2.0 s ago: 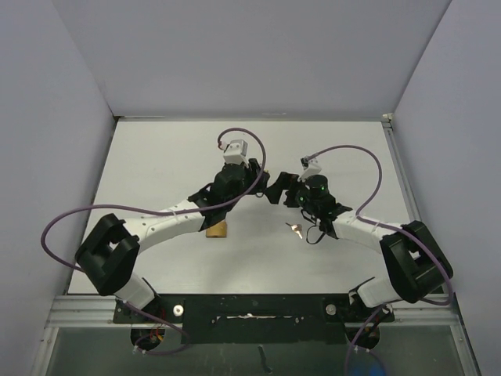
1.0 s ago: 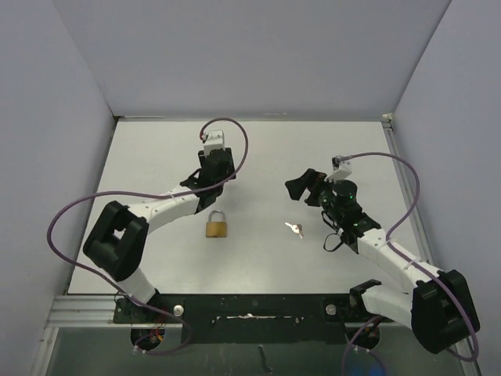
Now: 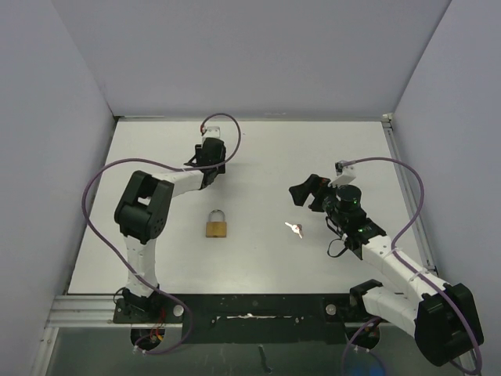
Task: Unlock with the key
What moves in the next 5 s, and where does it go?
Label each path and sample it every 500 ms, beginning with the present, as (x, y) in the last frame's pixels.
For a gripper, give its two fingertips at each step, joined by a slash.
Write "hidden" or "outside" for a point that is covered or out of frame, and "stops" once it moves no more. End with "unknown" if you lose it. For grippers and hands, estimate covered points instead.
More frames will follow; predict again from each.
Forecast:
robot's left gripper: (206, 164)/(217, 164) (213, 164)/(224, 163) (212, 162)/(226, 161) (206, 160)/(225, 159) (205, 213)/(226, 212) (203, 228)/(224, 224) (206, 230)/(227, 227) (213, 232)/(233, 231) (225, 228)/(245, 227) (226, 212)/(246, 213) (224, 225)/(243, 226)
robot's right gripper: (291, 188)/(312, 191) (291, 188)/(313, 191) (291, 189)/(312, 192) (290, 190)/(312, 193) (287, 208)/(311, 210) (285, 206)/(310, 208) (285, 206)/(310, 207) (286, 205)/(310, 206) (286, 204)/(311, 205) (291, 215)/(314, 218) (287, 218)/(311, 220)

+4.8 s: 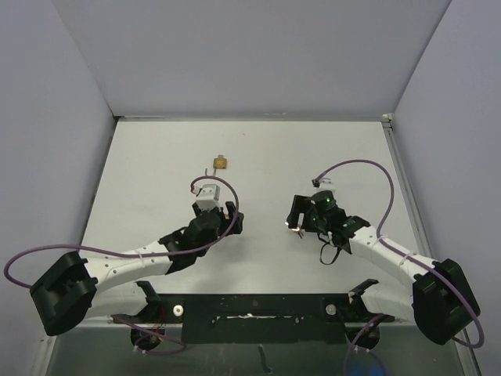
small silver keys on a ring: (295, 229) (295, 229) (295, 229) (295, 229) (295, 229) (295, 229) (295, 229) (295, 220) (291, 207) (282, 210) (281, 212)
robot's left gripper: (222, 214)/(242, 215) (224, 235)/(244, 235) (224, 237)/(243, 237) (229, 227)/(247, 226) (230, 222)/(249, 221) (230, 219)/(249, 219) (227, 221)/(246, 221) (227, 221)/(246, 221) (243, 212)/(257, 216) (265, 211)/(276, 221) (282, 209)/(284, 212)
robot's right gripper: (288, 219)/(310, 221) (286, 213)/(311, 215) (287, 209)/(313, 211) (288, 208)/(314, 210) (289, 219)/(313, 221) (291, 223)/(305, 224) (293, 224)/(300, 224) (294, 215)/(296, 215) (291, 200)/(292, 200) (282, 203)/(283, 203) (277, 206)/(278, 206)

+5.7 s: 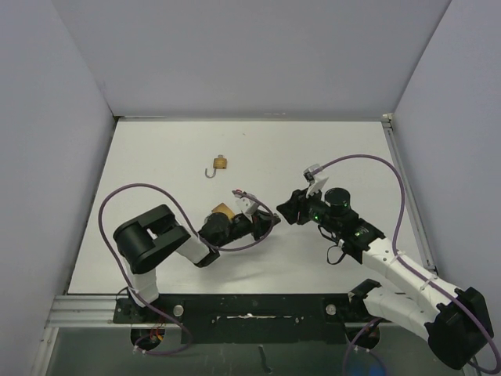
small silver keys on a ring: (279, 215) hidden hidden hidden (275, 225) (275, 225) (275, 225) (274, 225) (273, 224) (276, 223) (276, 219)
robot's left gripper: (279, 218)/(280, 219) (280, 226)/(281, 228) (282, 213)/(283, 215) (274, 218)/(278, 222) (256, 200)/(271, 209) (229, 208)/(245, 214) (224, 209)/(241, 214) (223, 211)/(239, 216) (221, 213)/(237, 218) (222, 215)/(238, 220) (244, 223)/(256, 235)
robot's right gripper: (277, 207)/(285, 203) (275, 217)/(281, 213) (285, 214)/(292, 212) (296, 212)/(304, 211) (293, 221)/(302, 219) (273, 216)/(282, 215) (272, 218)/(280, 218) (274, 221)/(279, 221) (274, 219)/(275, 219) (278, 217)/(279, 217) (278, 212)/(280, 212)

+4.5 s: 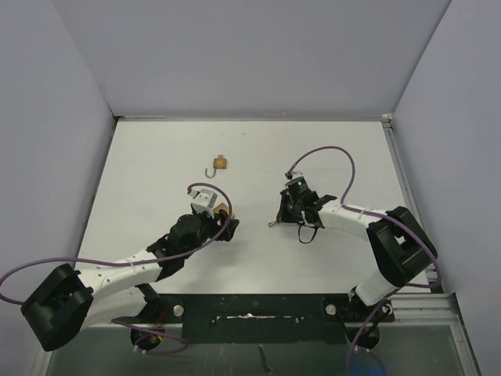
small silver keys on a ring: (276, 223) (276, 219) (277, 216) (278, 217) (277, 217) (276, 219) (274, 216) (272, 209) (269, 203) (272, 200) (274, 219)
robot's left gripper: (222, 215)/(238, 220) (243, 223)/(256, 235) (251, 215)/(263, 230) (266, 214)/(273, 226) (272, 216)/(276, 225) (271, 212)/(274, 220) (273, 214)/(276, 219) (276, 218)/(277, 220) (270, 212)/(271, 213) (266, 202)/(267, 203) (268, 216)/(268, 217)
robot's right gripper: (278, 217)/(279, 217) (278, 212)/(280, 212) (281, 210)/(282, 210) (283, 211)/(284, 211) (282, 212)/(283, 212) (281, 213)/(283, 213) (281, 213)/(282, 213) (281, 213)/(283, 213) (287, 200)/(298, 202) (293, 205)/(302, 203) (288, 202)/(293, 199)

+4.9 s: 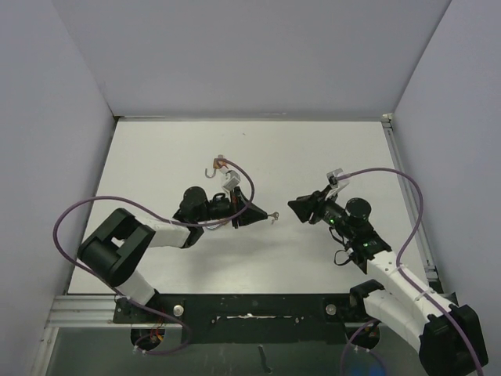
small silver keys on a ring: (273, 217) (276, 222) (277, 217) (279, 215) (279, 217) (279, 215) (280, 212) (282, 209) (287, 213) stops
robot's left gripper: (267, 214)/(268, 215) (269, 218)/(269, 219) (272, 215)/(272, 216) (273, 212)/(273, 212) (274, 213)/(274, 214) (273, 213)/(273, 213) (275, 211)/(275, 212) (254, 209)/(260, 213) (228, 199)/(247, 203) (214, 204)/(234, 210) (210, 203)/(228, 209)
robot's right gripper: (289, 201)/(297, 198) (282, 209)/(286, 205) (279, 210)/(282, 207) (278, 209)/(280, 207) (278, 210)/(279, 208) (277, 208)/(278, 207) (278, 205)/(279, 204) (283, 201)/(284, 200) (288, 205)/(289, 204) stops

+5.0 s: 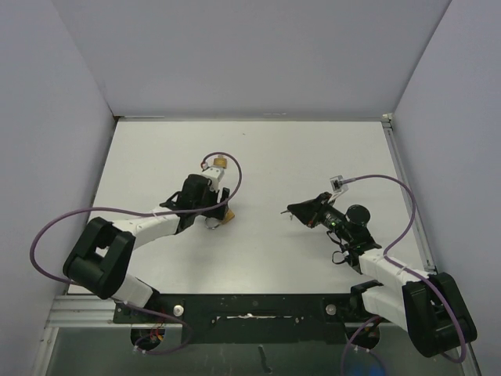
large brass padlock: (220, 215) (220, 215) (222, 216) (225, 216) (225, 217) (226, 217) (227, 218) (238, 223) (249, 227) (253, 233) (254, 236)
small silver keys on a ring: (288, 214) (288, 214) (288, 214) (288, 214) (288, 214) (288, 214) (288, 214) (288, 215) (285, 217) (278, 222) (273, 223)
robot's left gripper: (209, 203)/(227, 209) (214, 207)/(231, 214) (215, 211)/(232, 218) (217, 214)/(235, 222) (216, 215)/(235, 222) (218, 212)/(237, 218) (221, 213)/(236, 218) (236, 214)/(249, 224) (248, 217)/(258, 233) (254, 225)/(261, 242) (256, 226)/(263, 243)
robot's right gripper: (289, 206)/(290, 205) (289, 206)/(290, 205) (289, 206)/(290, 205) (289, 206)/(290, 205) (289, 206)/(290, 205) (289, 206)/(290, 205) (289, 206)/(290, 206) (289, 209)/(290, 208) (284, 210)/(285, 209) (277, 214)/(278, 214) (272, 215)/(273, 215)

